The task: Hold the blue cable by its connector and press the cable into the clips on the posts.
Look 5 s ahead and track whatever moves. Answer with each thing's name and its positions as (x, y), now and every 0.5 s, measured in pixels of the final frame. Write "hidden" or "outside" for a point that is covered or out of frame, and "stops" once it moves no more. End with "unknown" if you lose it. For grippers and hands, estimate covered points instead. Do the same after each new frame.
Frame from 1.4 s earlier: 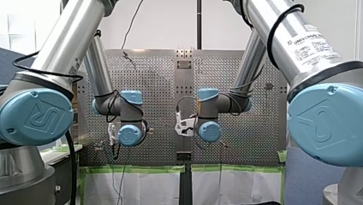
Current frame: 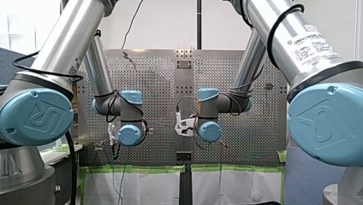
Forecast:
blue cable: (130, 151) (130, 151) (130, 151) (130, 151) (130, 152) (128, 157) (127, 159) (127, 158) (127, 155) (125, 148) (124, 139)
robot's left gripper: (143, 125) (143, 125) (143, 125) (143, 125) (143, 125) (140, 138) (140, 139) (140, 139) (140, 136) (138, 125) (137, 106)
robot's right gripper: (193, 122) (193, 122) (193, 122) (193, 122) (193, 122) (188, 131) (188, 141) (188, 141) (185, 137) (176, 116) (177, 93)

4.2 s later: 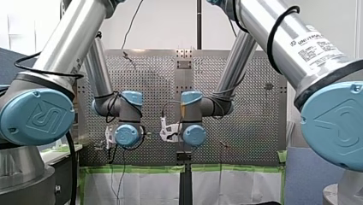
blue cable: (126, 153) (124, 145) (124, 134) (120, 127) (116, 119) (112, 116) (107, 113) (105, 112) (106, 113) (105, 114) (102, 114)
robot's left gripper: (141, 132) (137, 118) (137, 98) (132, 83) (123, 66) (120, 56) (114, 53) (113, 50) (114, 54) (115, 56) (111, 56)
robot's right gripper: (180, 129) (177, 108) (177, 84) (178, 68) (174, 74) (170, 62) (168, 58) (165, 55) (165, 56) (166, 59) (169, 58)

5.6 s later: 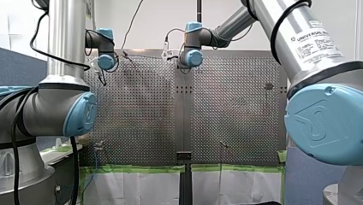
blue cable: (99, 114) (100, 114) (101, 115) (104, 115) (108, 114) (113, 115) (117, 114) (116, 111) stops
robot's left gripper: (114, 56) (114, 59) (116, 62) (117, 64) (116, 61) (117, 66) (116, 66) (117, 56) (120, 55) (122, 51) (124, 52)
robot's right gripper: (173, 57) (172, 63) (174, 60) (174, 61) (174, 61) (174, 61) (174, 61) (175, 63) stops

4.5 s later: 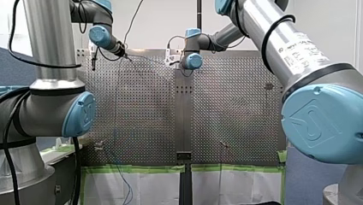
robot's left gripper: (122, 51) (124, 52) (123, 52) (124, 52) (135, 51) (135, 56) (137, 56) (136, 55) (136, 55) (136, 56) (136, 60)
robot's right gripper: (176, 64) (176, 64) (176, 65) (176, 65) (176, 65) (175, 66) (175, 66) (174, 66) (175, 66) (175, 66) (177, 74)

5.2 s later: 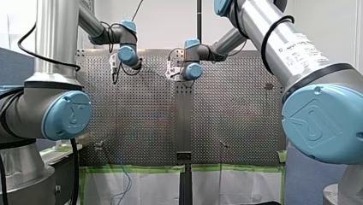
blue cable: (117, 113) (116, 112) (116, 108) (119, 106) (123, 105) (128, 107) (134, 108) (139, 111) (142, 110) (145, 110) (147, 110)
robot's left gripper: (138, 65) (148, 79) (157, 100) (162, 115) (163, 125) (166, 127) (172, 132) (177, 144) (184, 157) (192, 154) (197, 151)
robot's right gripper: (178, 78) (183, 86) (188, 94) (195, 102) (200, 119) (208, 142) (220, 168) (232, 179) (238, 161) (242, 144) (250, 145)

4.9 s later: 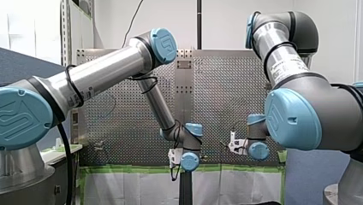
blue cable: (146, 110) (148, 110) (149, 111) (150, 111) (152, 111) (153, 111) stops
robot's left gripper: (196, 151) (201, 147) (206, 151) (211, 150) (213, 152) (214, 146) (214, 145) (216, 145) (215, 144) (215, 146) (213, 147)
robot's right gripper: (247, 145) (254, 143) (248, 141) (247, 144) (251, 142) (253, 143) (254, 142) (255, 148) (254, 147) (254, 146) (254, 143)

